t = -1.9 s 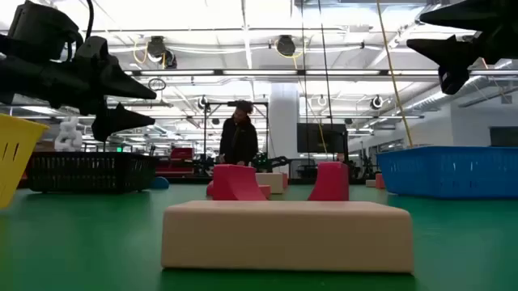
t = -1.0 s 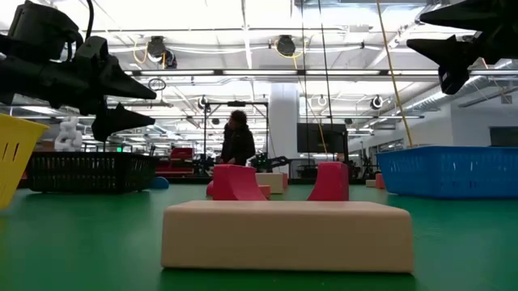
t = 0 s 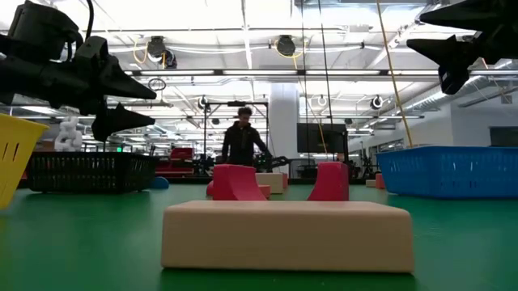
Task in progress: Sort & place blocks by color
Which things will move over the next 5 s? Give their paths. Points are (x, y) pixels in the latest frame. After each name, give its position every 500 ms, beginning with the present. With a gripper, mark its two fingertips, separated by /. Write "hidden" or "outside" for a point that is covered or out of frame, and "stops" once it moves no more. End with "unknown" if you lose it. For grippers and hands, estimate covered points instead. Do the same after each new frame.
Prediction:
robot's right gripper: (424, 41)/(412, 62) (424, 39)/(412, 59) (422, 29)/(411, 53) (422, 29)/(411, 53) (422, 30)/(412, 56) (422, 26)/(411, 50) (401, 19)/(399, 36) (383, 39)/(387, 50) (358, 52)/(368, 56) (359, 103)/(370, 106) (370, 160)/(382, 163)

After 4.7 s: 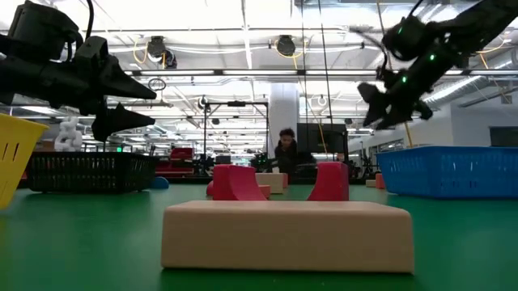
tan wooden block: (377, 184) (377, 184) (377, 183) (379, 181) (380, 174) (377, 159) (375, 144) (391, 102) (412, 53) (433, 4) hidden
robot's right gripper: (364, 133)/(375, 136) (370, 168)/(385, 170) (378, 180)/(393, 181) (381, 186)/(394, 187) (390, 194)/(402, 194) (393, 192)/(395, 192) (369, 155)/(371, 157) (356, 112)/(357, 116) (370, 42)/(370, 49) outside/(481, 4) outside

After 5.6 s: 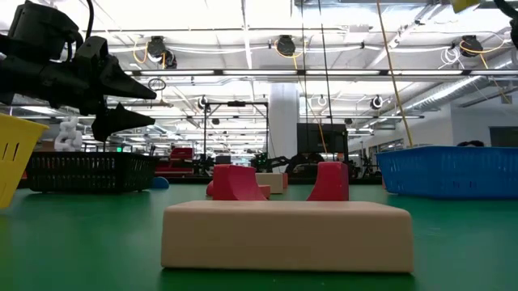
red block: (393, 181) (393, 181) (393, 181) (393, 181) (393, 181) (393, 181) hidden hidden hidden hidden (394, 117)
robot's right gripper: outside outside (376, 79)/(376, 95) (357, 131)/(366, 140) (384, 156)/(389, 156) (385, 167)/(389, 164) (400, 191)/(403, 186) (394, 193)/(397, 189) (393, 191)/(395, 189) (367, 145)/(370, 150) (391, 113)/(393, 128)

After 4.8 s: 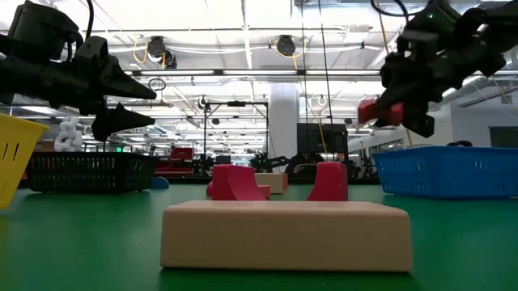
red block: (380, 112) (413, 123) (453, 141) hidden hidden hidden hidden hidden hidden hidden hidden
robot's left gripper: (156, 122)/(157, 97) (156, 122)/(157, 97) (156, 122)/(157, 97) (156, 122)/(157, 97) (162, 95)/(162, 66) (161, 54)/(155, 25) (163, 59)/(161, 35) (159, 104)/(169, 102) (146, 144)/(160, 146) (129, 179)/(151, 176) (134, 183)/(149, 181)
robot's right gripper: (373, 114)/(375, 126) (425, 125)/(428, 141) (428, 134)/(434, 153) (414, 117)/(421, 146) (395, 91)/(398, 124) (376, 81)/(375, 111) (348, 70)/(351, 92) (343, 45)/(344, 69) (344, 47)/(344, 69) (344, 47)/(344, 69) (345, 55)/(345, 74)

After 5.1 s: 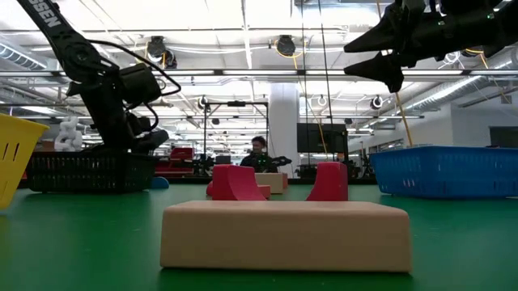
small blue block: hidden hidden (158, 165) (167, 137) (113, 140) (100, 153) hidden hidden hidden hidden hidden
robot's left gripper: (136, 183)/(147, 182) (149, 176)/(149, 176) (161, 156)/(161, 156) (170, 131)/(170, 131) (123, 136)/(123, 136) (109, 151)/(109, 150) (110, 150)/(117, 145) (165, 104)/(169, 91) (191, 104)/(193, 93) (203, 120)/(205, 111) (220, 133)/(225, 125)

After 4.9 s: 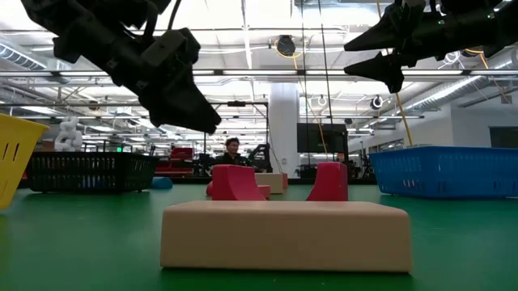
red cylinder block: (219, 188) (219, 188) (219, 188) (212, 188) (215, 163) (219, 137) (125, 88) hidden hidden hidden hidden
robot's left gripper: (216, 131)/(220, 123) (226, 154)/(232, 150) (224, 164)/(236, 166) (219, 183)/(235, 186) (222, 190)/(231, 192) (231, 154)/(239, 152) (157, 105)/(160, 90) outside outside (122, 90)/(121, 81) (222, 99)/(226, 92)

